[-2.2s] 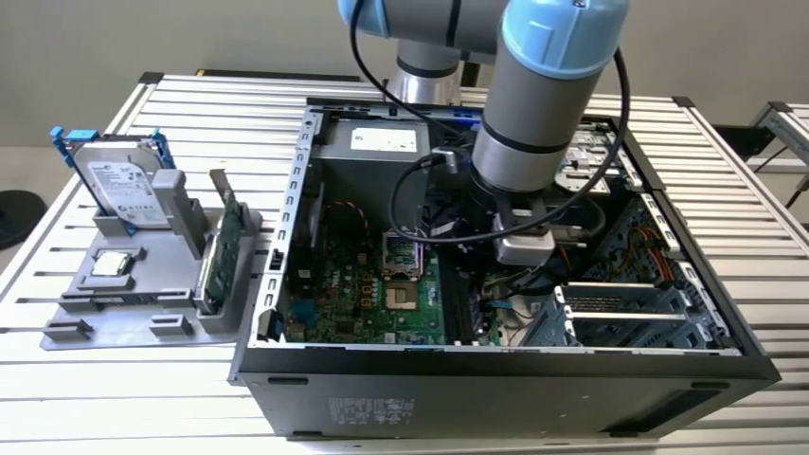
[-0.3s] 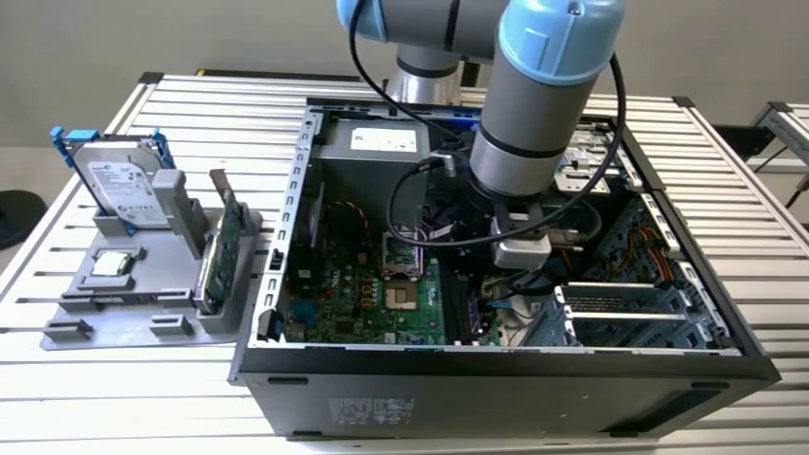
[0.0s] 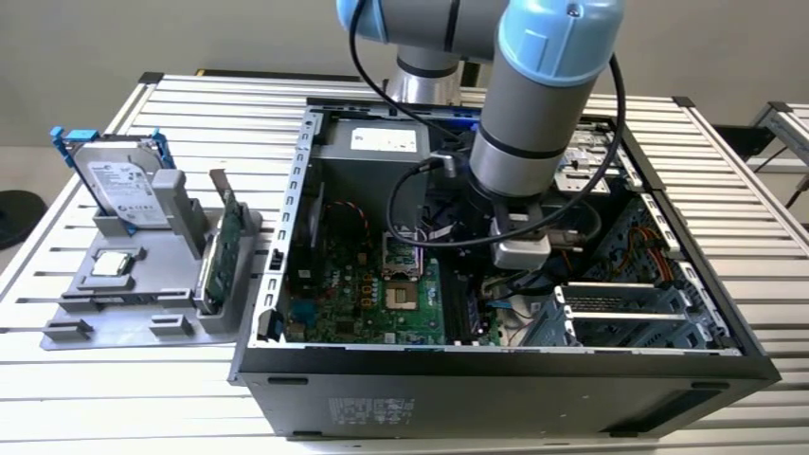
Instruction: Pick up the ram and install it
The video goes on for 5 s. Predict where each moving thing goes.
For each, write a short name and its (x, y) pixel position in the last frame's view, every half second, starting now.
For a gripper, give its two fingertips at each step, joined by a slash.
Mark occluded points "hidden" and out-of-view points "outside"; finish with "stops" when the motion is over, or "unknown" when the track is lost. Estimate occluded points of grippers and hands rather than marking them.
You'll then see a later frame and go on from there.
gripper: (471, 289)/(471, 289) (470, 290)/(470, 290) (470, 290)/(470, 290) (470, 291)/(470, 291) (471, 291)/(471, 291) (472, 291)/(472, 291) (471, 291)/(471, 291) (471, 291)/(471, 291) (471, 292)/(471, 292) (438, 284)/(507, 287) (438, 284)/(507, 287)

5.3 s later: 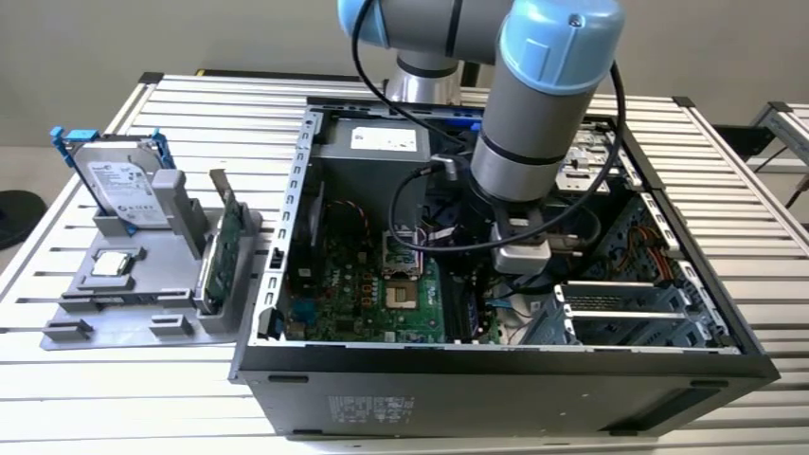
gripper: (438, 283)/(508, 286) (440, 276)/(511, 279) (441, 270)/(513, 274) (476, 278)/(476, 278) stops

